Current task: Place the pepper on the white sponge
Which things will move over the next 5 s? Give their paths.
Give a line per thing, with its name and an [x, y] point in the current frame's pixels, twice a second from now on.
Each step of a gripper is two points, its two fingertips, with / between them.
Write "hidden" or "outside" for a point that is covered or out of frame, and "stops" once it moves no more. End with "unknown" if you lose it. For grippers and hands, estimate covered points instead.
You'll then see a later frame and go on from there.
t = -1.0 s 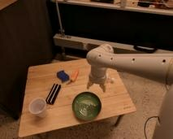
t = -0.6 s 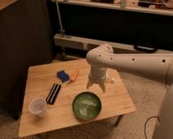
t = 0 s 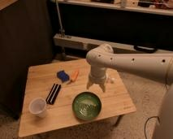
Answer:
robot's right gripper: [87, 87]/[104, 90] [87, 87]/[104, 90] [87, 87]/[104, 90] [87, 87]/[104, 89] [84, 77]/[99, 81] [76, 65]/[89, 70] [72, 65]/[85, 70] [69, 69]/[81, 74] [68, 72]/[80, 76] [68, 74]/[80, 78] [72, 76]/[77, 77]

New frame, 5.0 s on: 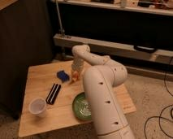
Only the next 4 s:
orange pepper: [75, 76] [72, 73] [69, 71] [66, 71] [64, 73] [63, 75] [65, 75] stops
robot's right gripper: [72, 76]/[77, 77] [73, 72]/[77, 74] [68, 70]/[72, 71] [63, 72]/[67, 72] [61, 74]/[65, 73] [60, 75]/[64, 74] [61, 75]/[66, 74] [56, 76]/[70, 73] [56, 76]/[70, 73]

